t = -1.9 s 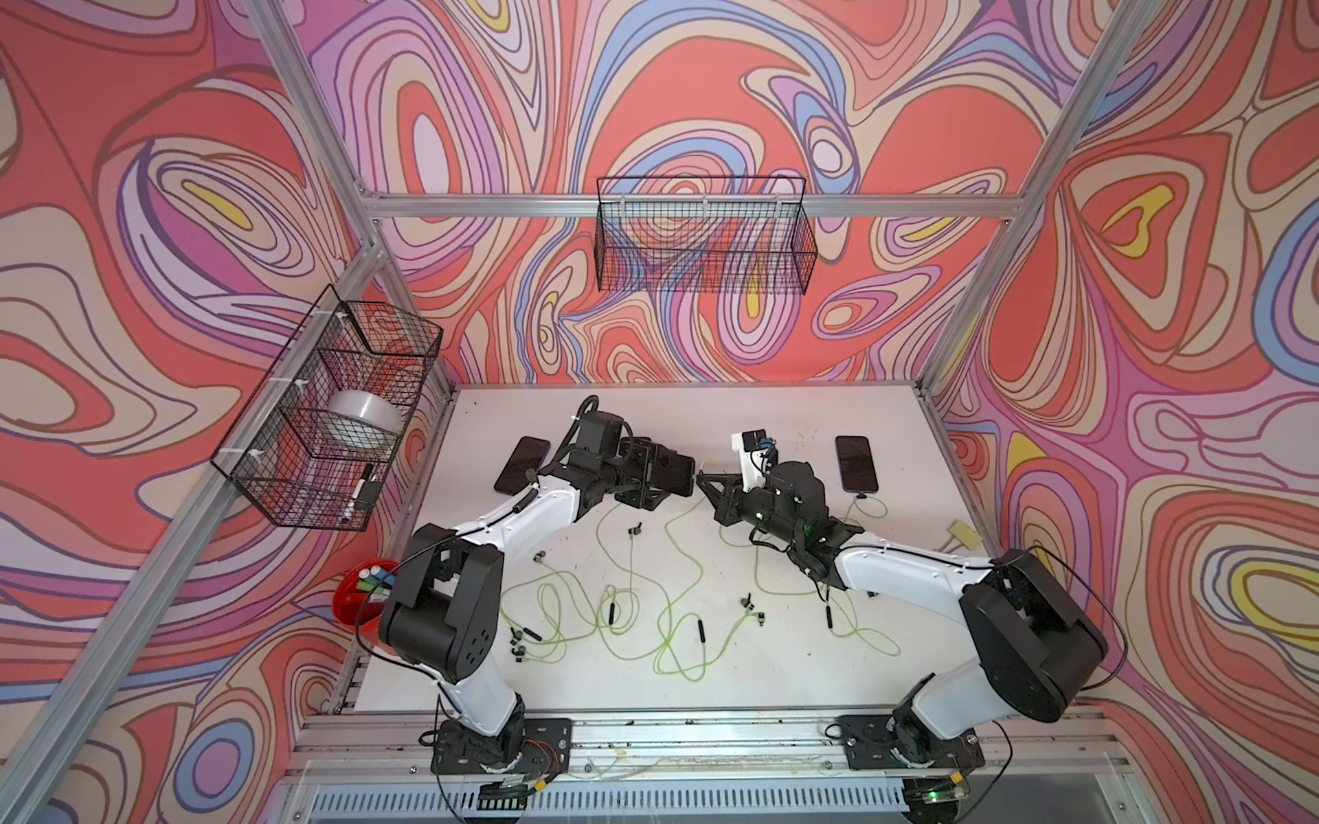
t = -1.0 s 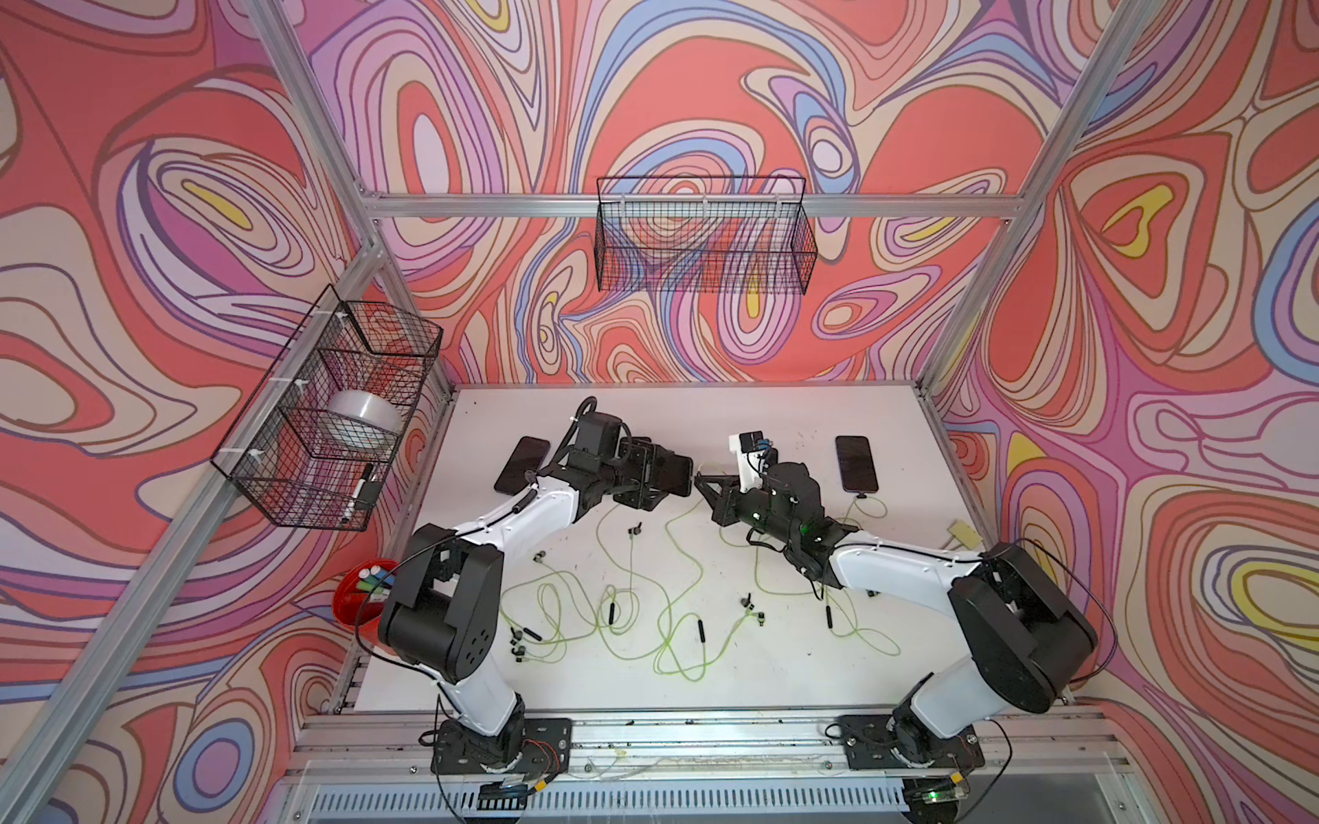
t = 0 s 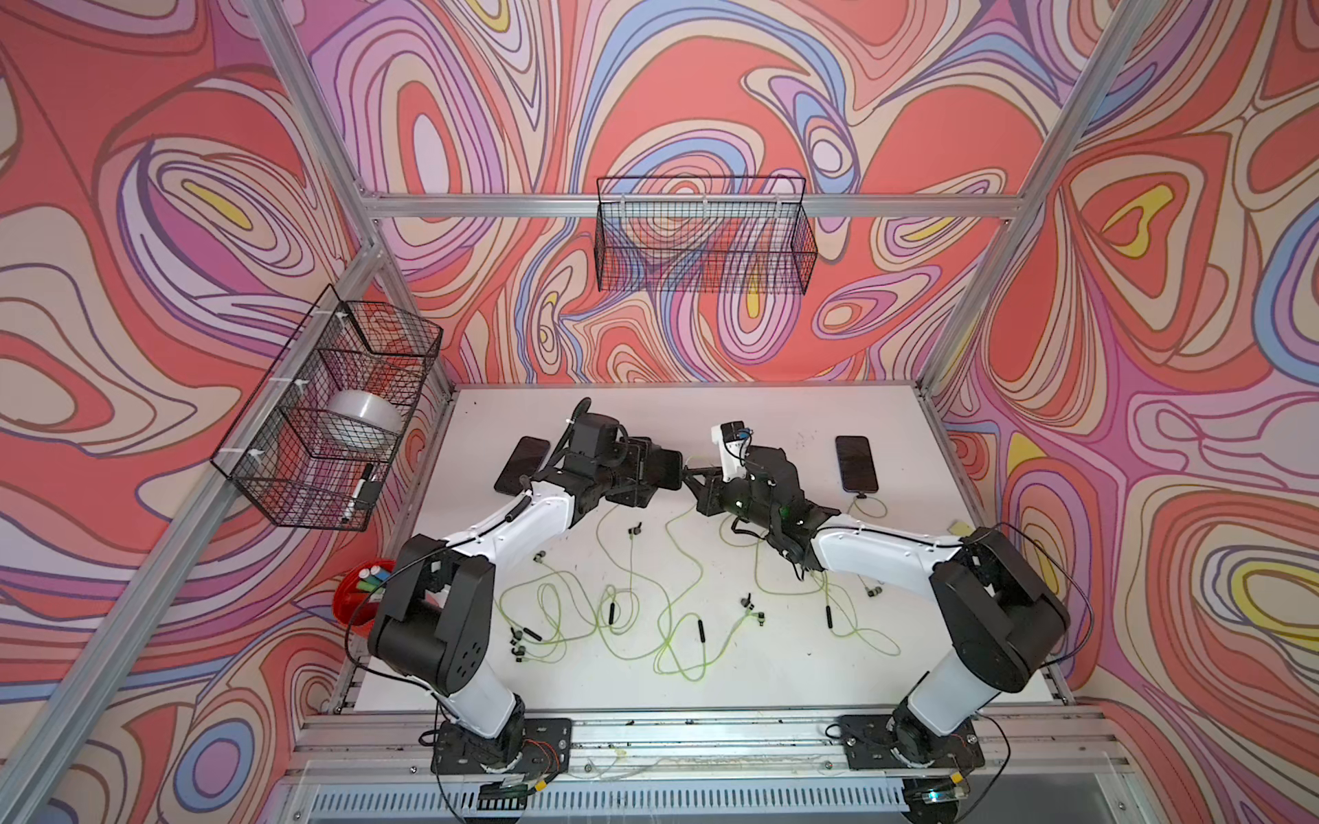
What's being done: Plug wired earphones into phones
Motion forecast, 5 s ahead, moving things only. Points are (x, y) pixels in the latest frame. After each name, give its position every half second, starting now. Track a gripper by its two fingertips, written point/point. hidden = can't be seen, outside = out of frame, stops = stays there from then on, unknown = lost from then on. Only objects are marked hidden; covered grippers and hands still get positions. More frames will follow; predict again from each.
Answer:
black smartphone: (653, 466) (672, 451) (684, 461) stops
robot's left gripper: (657, 486)/(660, 451) (657, 464)/(680, 440) (679, 457)/(710, 452) (673, 465)/(712, 471) (658, 447)/(701, 458) (587, 509)/(614, 505) (603, 507)/(627, 510) (616, 512)/(617, 512) (628, 517)/(628, 517) (634, 501)/(634, 501) (649, 492)/(650, 492)
robot's right gripper: (682, 475)/(684, 474) (707, 485)/(732, 483) (719, 504)/(744, 505) (720, 506)/(748, 508) (721, 500)/(763, 504) (713, 494)/(751, 497) (718, 504)/(752, 506) (720, 503)/(752, 506) (687, 506)/(703, 513) (668, 496)/(678, 503) (658, 483)/(666, 491)

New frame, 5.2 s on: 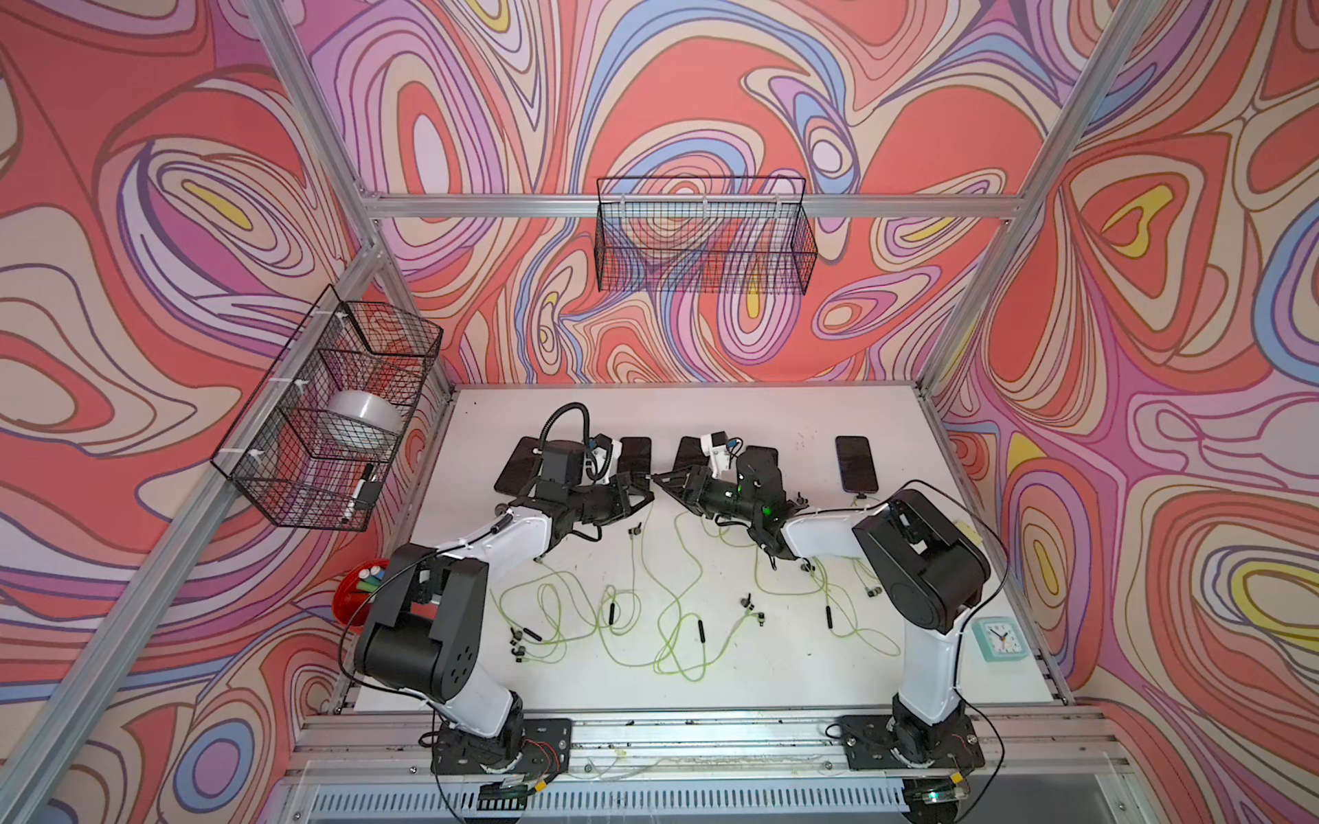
robot's left gripper: (652, 497)/(652, 497) (656, 494)/(656, 494) (651, 499)/(651, 499) (628, 494)/(648, 496) (633, 501)/(647, 506) (648, 505)/(649, 506) (653, 506)/(654, 506) (674, 499)/(674, 499) (682, 490)/(682, 490) (683, 493)/(684, 493) (683, 501)/(683, 501)
robot's right gripper: (656, 478)/(663, 485) (654, 477)/(658, 483) (659, 475)/(662, 480) (684, 488)/(689, 492) (698, 496)/(705, 500) (706, 504)/(713, 507) (709, 499)/(714, 503) (698, 483)/(703, 491) (688, 471)/(692, 478) stops

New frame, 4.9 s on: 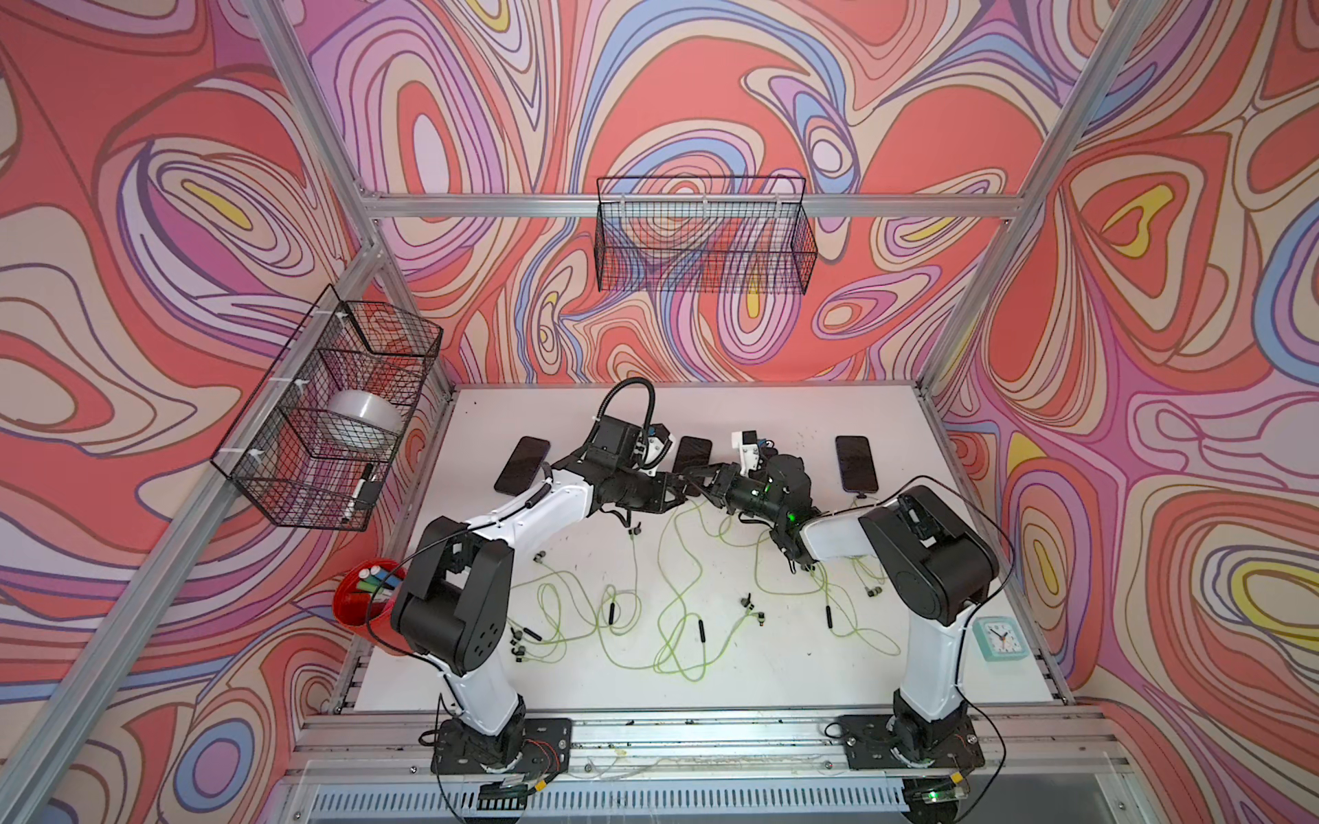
robot's left gripper: (682, 500)/(682, 500) (681, 499)/(682, 499) (680, 499)/(681, 499) (680, 498)/(681, 498) (655, 486)/(678, 486) (609, 441)/(653, 435) (615, 455)/(658, 461) (618, 473)/(648, 474) (616, 482)/(641, 478) (605, 475)/(626, 451) (619, 491)/(623, 458)
robot's right gripper: (684, 471)/(686, 474) (682, 472)/(685, 476) (682, 472)/(684, 475) (681, 474)/(683, 477) (682, 478)/(683, 480) (700, 487)/(701, 488) (716, 505)/(718, 506) (720, 505)/(721, 506) (717, 506)/(719, 506) (683, 495)/(685, 494) (657, 481)/(658, 480)

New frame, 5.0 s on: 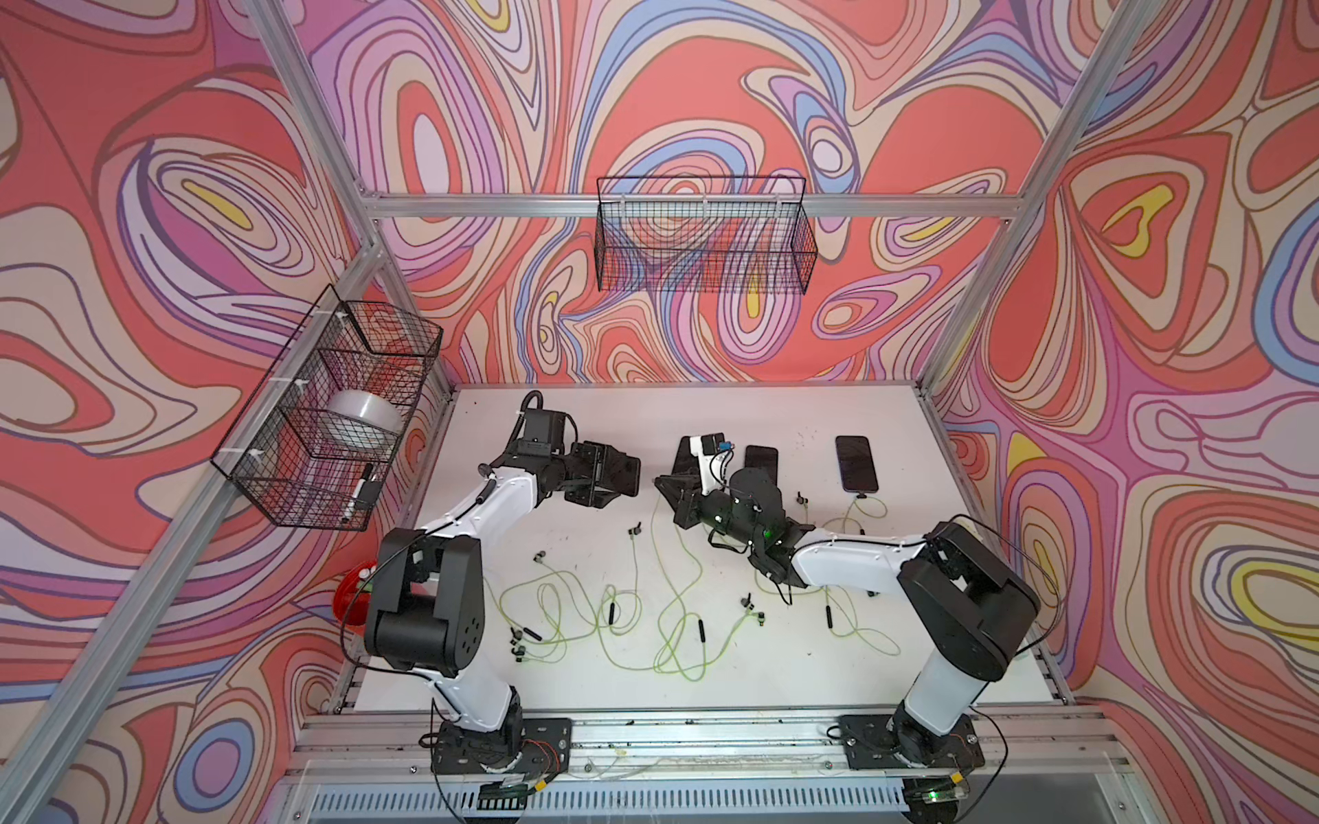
black smartphone: (612, 470) (612, 459) (612, 461) (608, 460) (608, 459) (608, 459) (612, 462) (616, 467) (617, 443) (629, 441) (632, 458)
robot's left gripper: (619, 491)/(623, 458) (621, 478)/(622, 445) (621, 482)/(622, 449) (618, 480)/(619, 447) (617, 479)/(617, 446) (610, 481)/(615, 448) (614, 479)/(619, 446) (614, 488)/(625, 456) (603, 441)/(629, 427) (620, 452)/(648, 454) (620, 466)/(648, 470)
robot's right gripper: (657, 480)/(658, 480) (647, 470)/(649, 469) (643, 468)/(645, 467) (639, 465)/(641, 465) (639, 467)/(641, 466) (637, 469)/(639, 468) (637, 467)/(639, 466) (640, 488)/(677, 483) (690, 514)/(731, 511) (702, 526)/(743, 524) (706, 527)/(747, 526)

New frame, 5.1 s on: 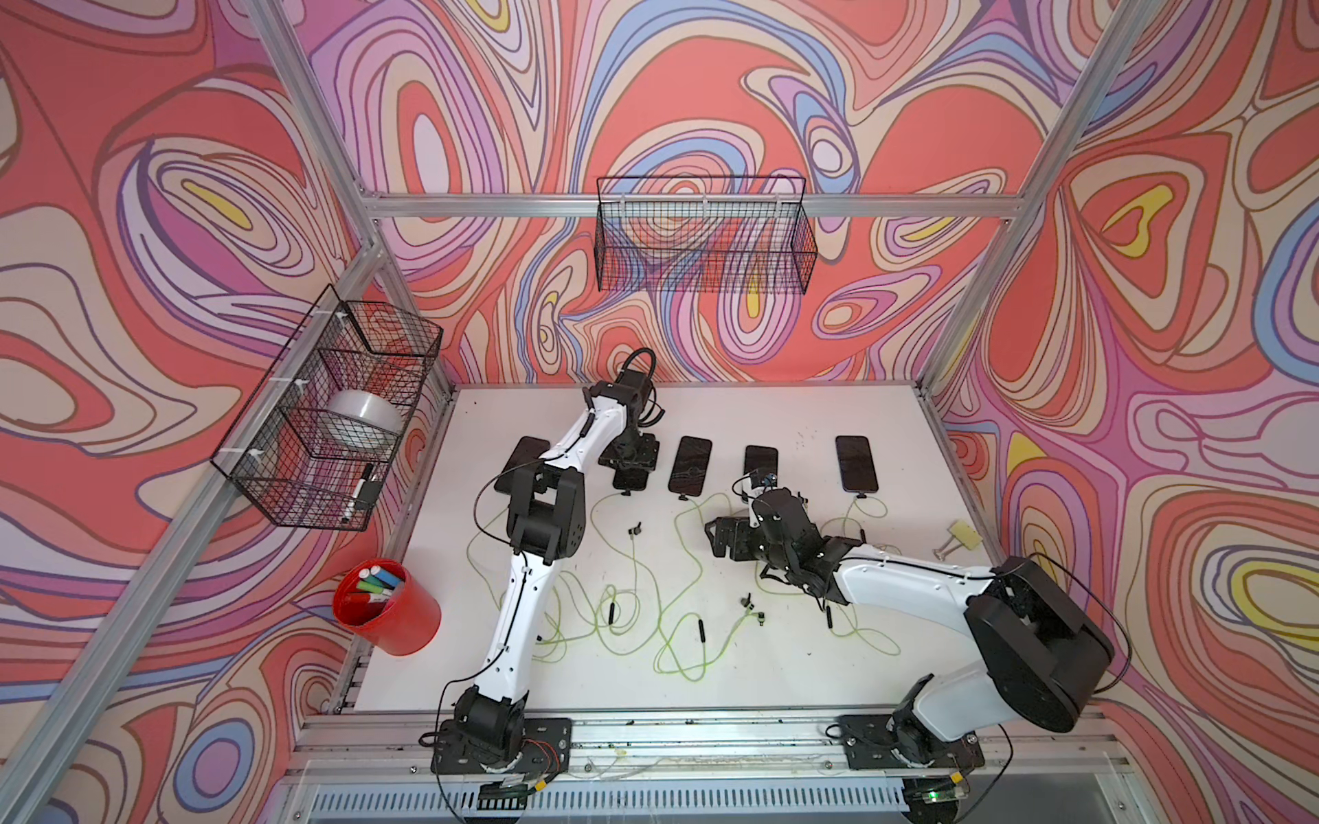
robot's left gripper: (618, 467)/(650, 470) (603, 442)/(646, 451) (474, 498)/(523, 488) (483, 517)/(513, 518) (498, 529)/(505, 530) (483, 508)/(511, 509) (501, 519)/(501, 519) (534, 502)/(534, 502) (478, 503)/(515, 494) (479, 516)/(506, 512) (493, 508)/(501, 508)

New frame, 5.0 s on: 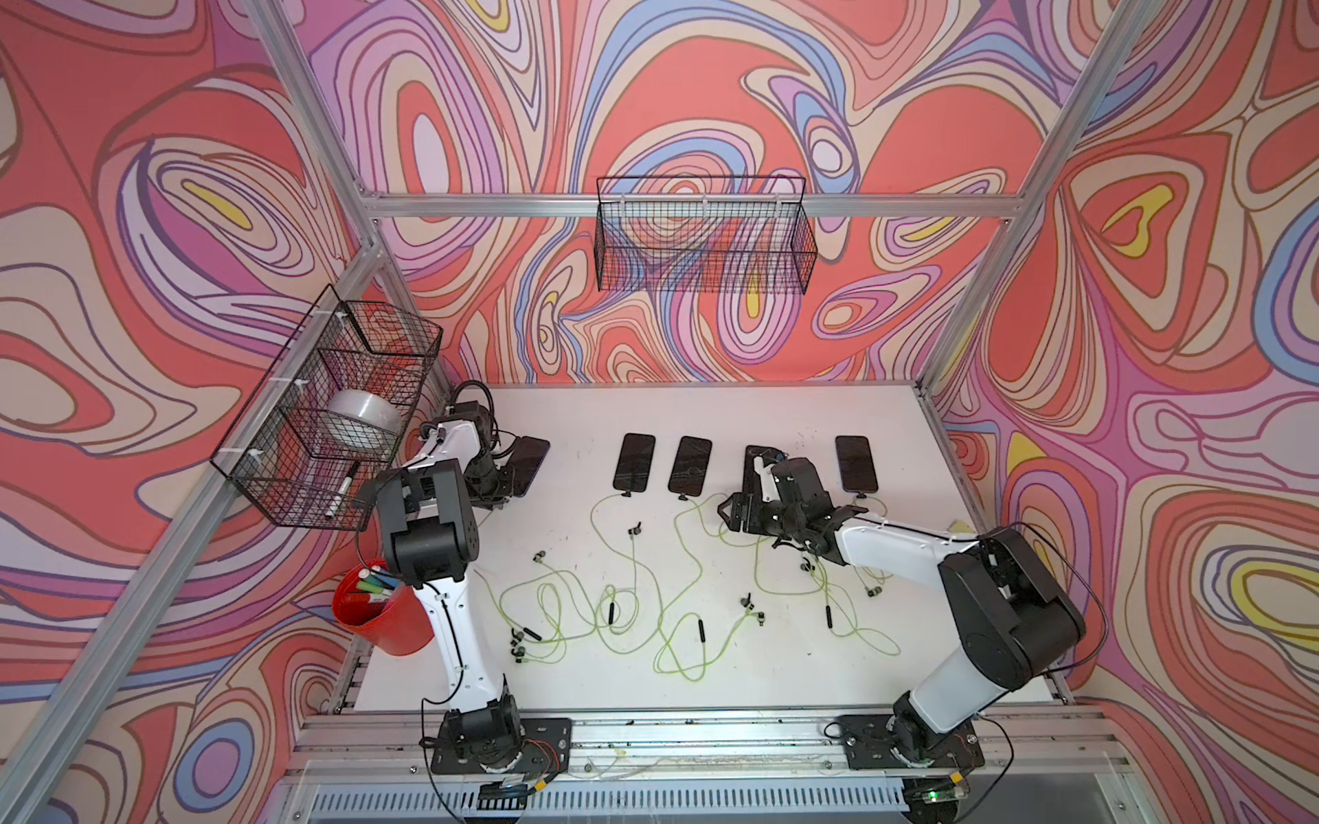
green wired earphones: (530, 597) (531, 598) (540, 602) (555, 593) (577, 591) stops
robot's left gripper: (493, 508)/(501, 508) (514, 515)/(515, 515) (557, 522)/(557, 521) (622, 487)/(622, 487) (660, 491)/(660, 491) (661, 484)/(661, 484) (660, 484)/(661, 484) (660, 484)/(660, 484) (652, 480)/(667, 481) (662, 486)/(675, 487) (670, 486)/(673, 487)
robot's right gripper: (720, 509)/(753, 514) (727, 506)/(759, 511) (725, 504)/(757, 509) (705, 490)/(722, 495) (703, 470)/(705, 470) (670, 466)/(679, 467) (662, 469)/(669, 470) (663, 472)/(664, 472) (667, 472)/(668, 473) (681, 460)/(682, 460) (683, 464)/(684, 464)

